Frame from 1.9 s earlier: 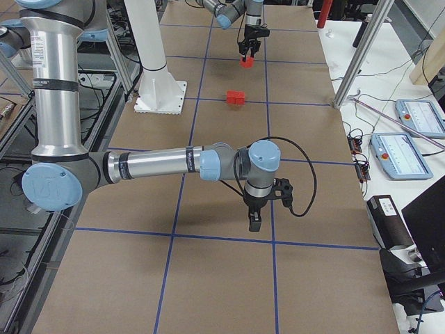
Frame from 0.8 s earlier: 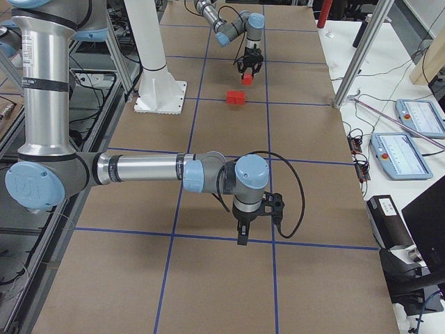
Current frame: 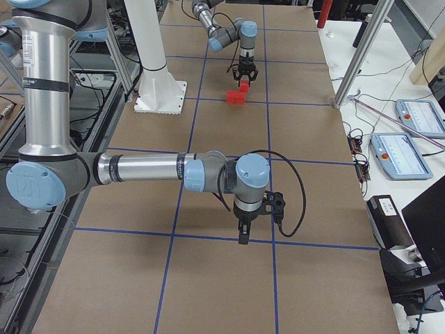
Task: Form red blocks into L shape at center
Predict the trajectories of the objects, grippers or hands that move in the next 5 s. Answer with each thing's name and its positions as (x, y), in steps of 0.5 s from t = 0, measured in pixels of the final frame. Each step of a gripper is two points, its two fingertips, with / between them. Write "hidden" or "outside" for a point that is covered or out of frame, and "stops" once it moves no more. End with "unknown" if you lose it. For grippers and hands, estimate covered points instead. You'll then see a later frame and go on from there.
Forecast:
robot's left gripper: (247, 89)/(238, 89) (243, 93)/(235, 92) (243, 93)/(234, 93) (243, 94)/(234, 93) (243, 94)/(234, 94) (242, 94)/(233, 94) (242, 94)/(233, 94) (242, 94)/(233, 94) (245, 92)/(230, 92) (243, 84)/(228, 83) (261, 60)/(248, 63)

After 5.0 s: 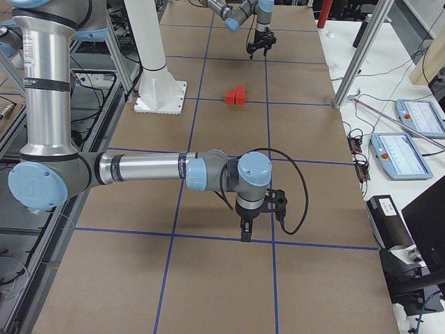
robot's left gripper: (261, 60)/(248, 63) (263, 22)/(258, 28) outside/(252, 4) outside/(251, 3) outside/(251, 4) outside/(251, 3) outside/(249, 5) outside/(248, 5) stops
robot's right gripper: (246, 213)/(245, 238) (246, 213)/(245, 237) (246, 213)/(245, 237) (239, 219)/(237, 244) (239, 220)/(237, 245) (236, 221)/(234, 246) (234, 223)/(231, 248) (235, 219)/(234, 244) (236, 220)/(234, 245) (235, 222)/(233, 247) (233, 223)/(231, 248)

